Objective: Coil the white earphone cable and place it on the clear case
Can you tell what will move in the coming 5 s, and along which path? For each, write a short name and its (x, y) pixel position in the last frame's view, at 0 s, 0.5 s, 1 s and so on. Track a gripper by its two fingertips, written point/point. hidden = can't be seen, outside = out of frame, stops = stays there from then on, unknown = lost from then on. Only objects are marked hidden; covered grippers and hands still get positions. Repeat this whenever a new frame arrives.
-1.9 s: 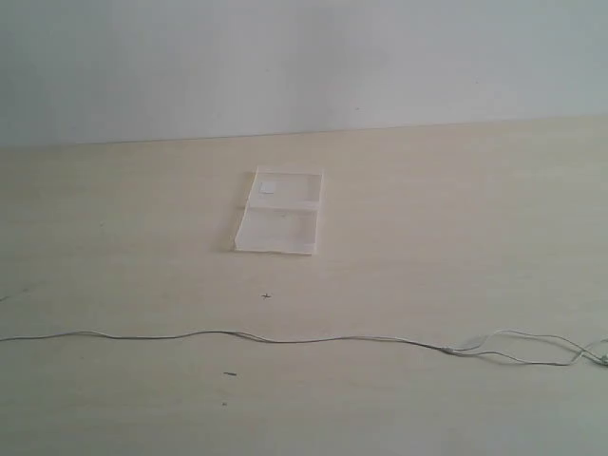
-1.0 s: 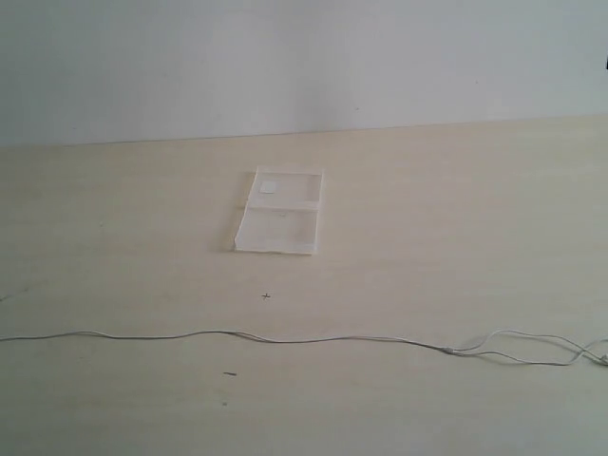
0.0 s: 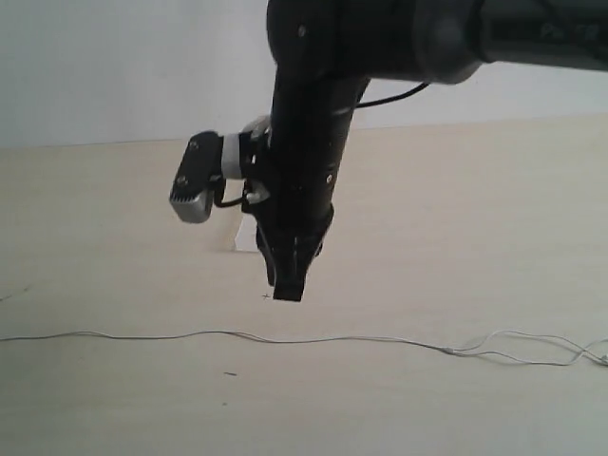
white earphone cable: (325, 340) (325, 340) (325, 340) (325, 340) (325, 337) (325, 323) (315, 245) (310, 224) (323, 196) (342, 167) (319, 165)
robot's right gripper: (280, 279)/(280, 278) (253, 350)/(260, 317) (233, 356)/(243, 323) (243, 355)/(254, 322) (257, 342)/(258, 338) (262, 313)/(262, 312) (204, 117)/(205, 117) (216, 21)/(218, 21) outside outside outside

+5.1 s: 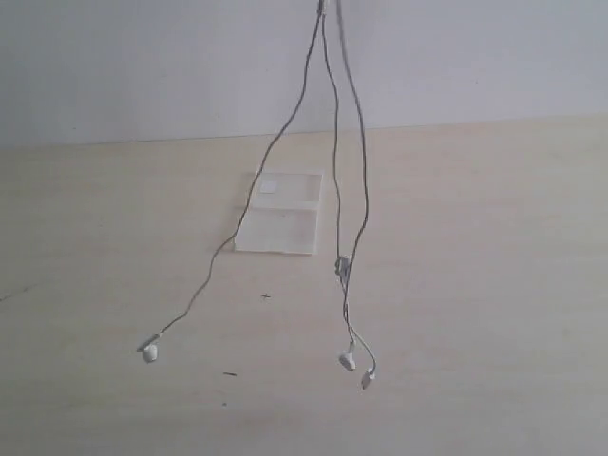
white earphone cable: (312, 166) (372, 157) (325, 161) (322, 165) (325, 164) (330, 168) (327, 161) (295, 150) (302, 151) (316, 154) (321, 126)
robot's left gripper: outside outside (69, 204)/(70, 204) (218, 283)/(218, 284) (253, 205)/(286, 242) (283, 176)/(320, 215) (280, 172)/(318, 210) (292, 169)/(330, 203) (300, 156)/(324, 177) (326, 172)/(328, 173) (328, 132)/(330, 133)

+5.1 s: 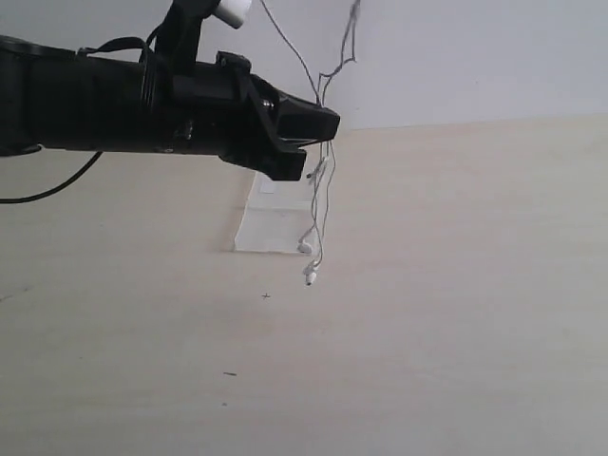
white earphone cable: (321, 119) (328, 109) (315, 128) (311, 144) (329, 111) (331, 101) (329, 97) (334, 102) (336, 136) (297, 155) (279, 163)
robot's left gripper: (330, 121)/(332, 122) (325, 63)/(327, 64) (301, 32)/(303, 32) (289, 10)/(291, 10) (264, 13)/(266, 13) (258, 10)/(260, 11) (262, 12)/(264, 12) (266, 13)/(268, 14) (268, 15)/(270, 15) (269, 11)/(271, 11) outside
robot's right gripper: outside outside (501, 5)/(502, 4) (455, 207)/(456, 206) (521, 73)/(523, 72) outside outside outside (541, 109)/(543, 108) (415, 172)/(423, 166) (397, 203)/(465, 160)

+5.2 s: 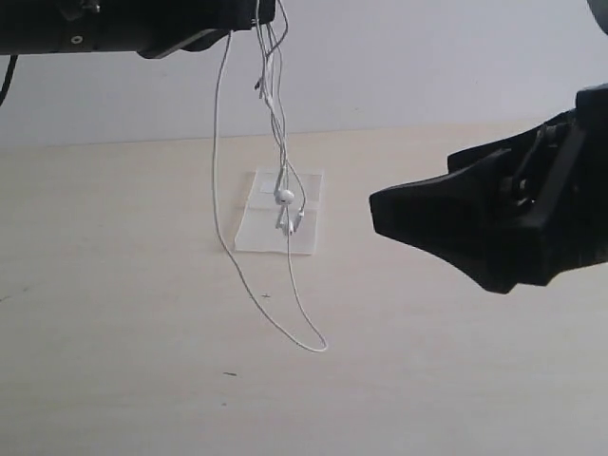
white earphone cable: (272, 166) (287, 163) (269, 139) (264, 134) (263, 139) (262, 138) (268, 138) (260, 131) (251, 120) (250, 108) (254, 106)
robot's left gripper: (264, 0)/(267, 0) outside outside outside outside outside outside outside outside outside outside
robot's right gripper: (374, 214)/(446, 176) (334, 218)/(397, 146) (328, 203)/(394, 149) (297, 201)/(360, 142) (273, 172)/(354, 109) (267, 176)/(351, 108) (246, 193)/(324, 126) (203, 190)/(278, 122) (197, 184)/(272, 121) (174, 146)/(251, 91) (172, 145)/(249, 89)

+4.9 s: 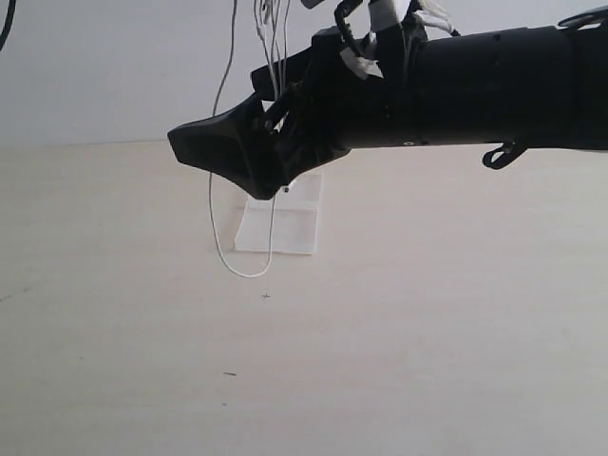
white earphone cable: (257, 106) (254, 111) (255, 111) (256, 104) (252, 107) (251, 110) (259, 110) (263, 108) (252, 105) (250, 92) (253, 83)
robot's right gripper: (172, 145)/(248, 89) (185, 138)/(247, 93) (189, 135)/(245, 95) (189, 111)/(246, 77) (197, 106)/(240, 87) (185, 108)/(234, 87) (216, 97)/(218, 96) (229, 93)/(230, 92) (212, 91)/(223, 88) (207, 92)/(225, 87) (207, 107)/(219, 102)

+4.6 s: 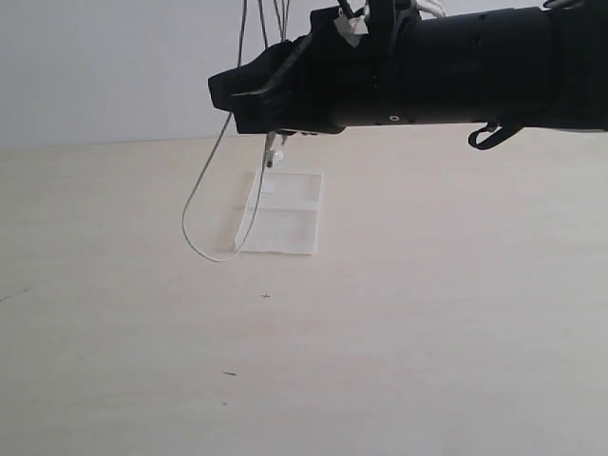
white earphone cable: (250, 88) (259, 80) (290, 67) (309, 65) (311, 81) (314, 97) (302, 111) (287, 124) (285, 133) (297, 162) (287, 180)
robot's left gripper: outside outside outside (260, 12)/(262, 13) (245, 108)/(257, 115) (235, 132)/(280, 154) (162, 199)/(202, 223) (116, 244)/(116, 245) (110, 240)/(110, 240) (102, 255)/(103, 255) (102, 254)/(103, 254)
robot's right gripper: (207, 94)/(225, 88) (206, 107)/(219, 102) (264, 93)/(278, 89) (311, 31)/(326, 26) (313, 4)/outside (311, 8)/(326, 0) (322, 7)/outside (305, 69)/(318, 63) (290, 94)/(300, 90) (304, 144)/(311, 139) (291, 163)/(298, 158)

